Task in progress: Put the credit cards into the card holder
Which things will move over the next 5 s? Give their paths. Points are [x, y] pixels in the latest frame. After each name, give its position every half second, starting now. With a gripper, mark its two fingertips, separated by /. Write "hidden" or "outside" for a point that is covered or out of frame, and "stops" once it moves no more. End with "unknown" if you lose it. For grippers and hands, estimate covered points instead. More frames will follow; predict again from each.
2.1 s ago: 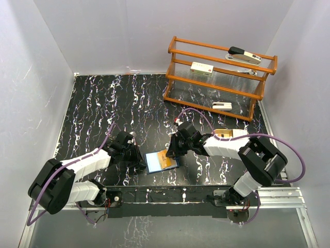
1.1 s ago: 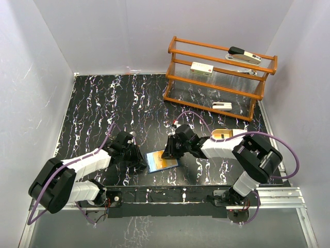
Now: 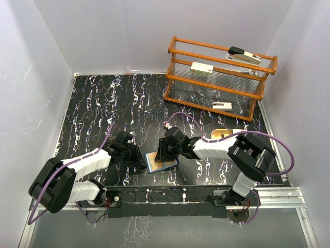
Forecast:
robot's left gripper: [146, 165]/[147, 164] [145, 160]/[146, 160] [140, 158]/[149, 155] [137, 153]/[152, 150] [138, 153]/[153, 152] [138, 153]/[153, 152] [138, 153]/[153, 152] [137, 153]/[153, 153] [137, 153]/[152, 152] [139, 151]/[153, 151] [148, 149]/[157, 145]
robot's right gripper: [155, 159]/[160, 160] [161, 158]/[168, 157] [171, 140]/[178, 138] [201, 126]/[210, 125] [223, 128]/[231, 127] [233, 135]/[242, 134] [233, 136]/[240, 135] [236, 133]/[239, 132] [233, 132]/[235, 132] [226, 126]/[227, 126] [200, 131]/[201, 131]

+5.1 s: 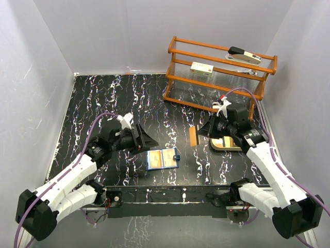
orange credit card with black stripe: [194, 136] [178, 134] [168, 136] [164, 141] [160, 150] [159, 156] [159, 159] [160, 160] [159, 161] [160, 159] [160, 158]
robot's left gripper: [150, 148]/[158, 143] [160, 139]/[162, 135] [162, 135]/[163, 133] [161, 136]/[161, 135] [155, 145]/[156, 145] [155, 153]/[156, 153] [156, 156]/[157, 156] [157, 156]/[157, 155] [156, 158]/[156, 157] [157, 156]/[157, 155] [157, 154]/[157, 153]
robot's right gripper: [197, 132]/[199, 132] [182, 130]/[183, 130] [173, 131]/[173, 131] [170, 135]/[171, 136] [176, 140]/[181, 141] [176, 150]/[184, 150] [172, 156]/[181, 156] [174, 158]/[181, 157] stops

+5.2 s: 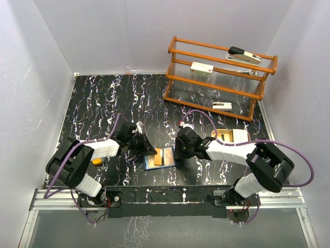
robot's left gripper: [156, 152]/[156, 152] [156, 153]/[156, 153] [151, 152]/[157, 147] [152, 152]/[158, 148] [156, 154]/[161, 150] [160, 155]/[165, 151] [155, 153]/[163, 149] [154, 158]/[162, 154] [158, 159]/[164, 155] [158, 156]/[165, 151] [143, 150]/[150, 145]

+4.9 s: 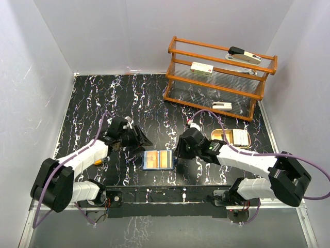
orange credit card: [151, 160] [151, 160] [151, 160] [150, 160] [149, 159] [149, 159] [149, 159] [149, 159] [152, 158] [156, 158] [162, 159]
robot's left gripper: [145, 150]/[152, 144] [140, 154]/[146, 148] [141, 155]/[147, 148] [143, 157]/[148, 150] [142, 155]/[148, 149] [142, 152]/[148, 146] [142, 155]/[148, 149] [145, 155]/[150, 149] [149, 155]/[154, 149] [154, 156]/[159, 150] [157, 157]/[162, 151]
robot's right gripper: [174, 154]/[178, 155] [160, 155]/[163, 155] [157, 158]/[160, 158] [157, 158]/[158, 158] [156, 158]/[157, 158] [156, 158]/[157, 158] [156, 158]/[157, 158] [156, 158]/[157, 158] [155, 158]/[158, 158] [158, 157]/[162, 157] [170, 154]/[176, 154]

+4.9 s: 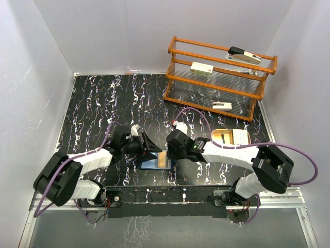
orange credit card with black stripe: hidden hidden hidden hidden hidden hidden hidden hidden hidden [216, 129] [188, 140]
robot's left gripper: [157, 157]/[162, 151] [159, 157]/[164, 151] [152, 151]/[164, 145] [139, 149]/[154, 147] [135, 149]/[151, 149] [134, 149]/[150, 149] [134, 149]/[150, 149] [135, 152]/[151, 151] [134, 153]/[149, 153] [138, 159]/[146, 158] [141, 163]/[144, 163]
robot's right gripper: [168, 154]/[174, 154] [180, 151]/[186, 150] [202, 135]/[210, 135] [225, 132]/[236, 133] [233, 135]/[244, 135] [234, 134]/[243, 135] [234, 134]/[240, 134] [236, 133]/[237, 133] [231, 129]/[232, 129] [219, 124]/[220, 124] [190, 134]/[191, 135]

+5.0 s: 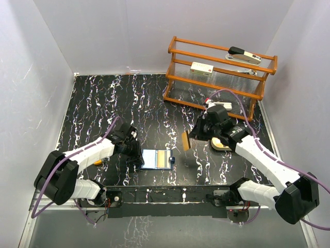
orange credit card with black stripe: [186, 141] [169, 151] [162, 158] [163, 159] [163, 158] [162, 158] [162, 157] [161, 158] [158, 159] [155, 159] [154, 159]
robot's left gripper: [141, 163]/[144, 163] [145, 164]/[146, 164] [146, 164]/[147, 164] [146, 164]/[147, 164] [147, 165]/[148, 165] [149, 166]/[149, 165] [149, 166]/[150, 166] [149, 166]/[150, 166] [149, 166]/[150, 165] [148, 165]/[150, 164] [147, 164]/[149, 162]
robot's right gripper: [189, 135]/[190, 135] [169, 147]/[170, 147] [164, 153]/[165, 153] [165, 154]/[167, 154] [166, 153]/[167, 153] [165, 153]/[166, 153] [166, 152]/[167, 152] [163, 154]/[165, 155] [160, 156]/[163, 156] [158, 156]/[160, 156] [156, 158]/[159, 158]

